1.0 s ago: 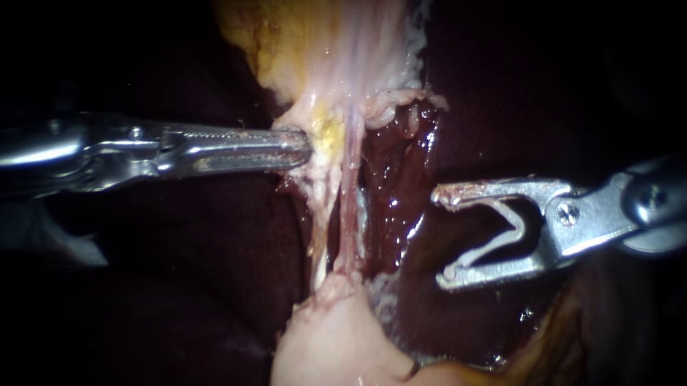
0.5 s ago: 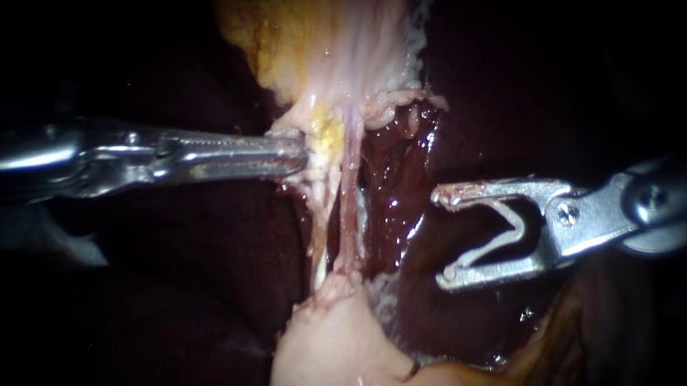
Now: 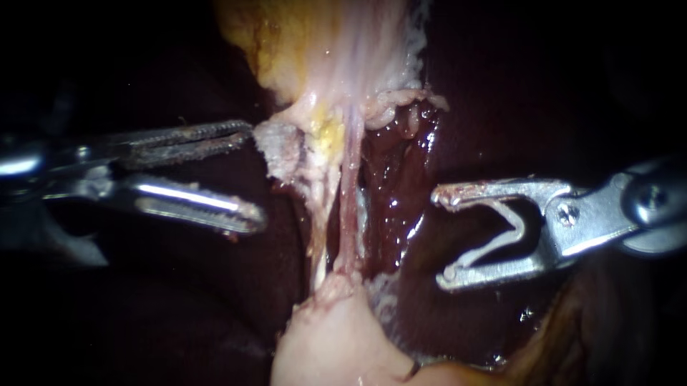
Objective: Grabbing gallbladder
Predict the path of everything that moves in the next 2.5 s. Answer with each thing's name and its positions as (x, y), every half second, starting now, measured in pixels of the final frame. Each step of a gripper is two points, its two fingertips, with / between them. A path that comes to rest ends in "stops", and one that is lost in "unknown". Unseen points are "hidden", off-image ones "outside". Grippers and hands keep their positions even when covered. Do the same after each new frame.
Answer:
left gripper: (250, 131)/(264, 222) (251, 102)/(266, 187) (293, 106)/(309, 178) (306, 116)/(320, 155) (300, 123)/(308, 142) (266, 112)/(274, 122)

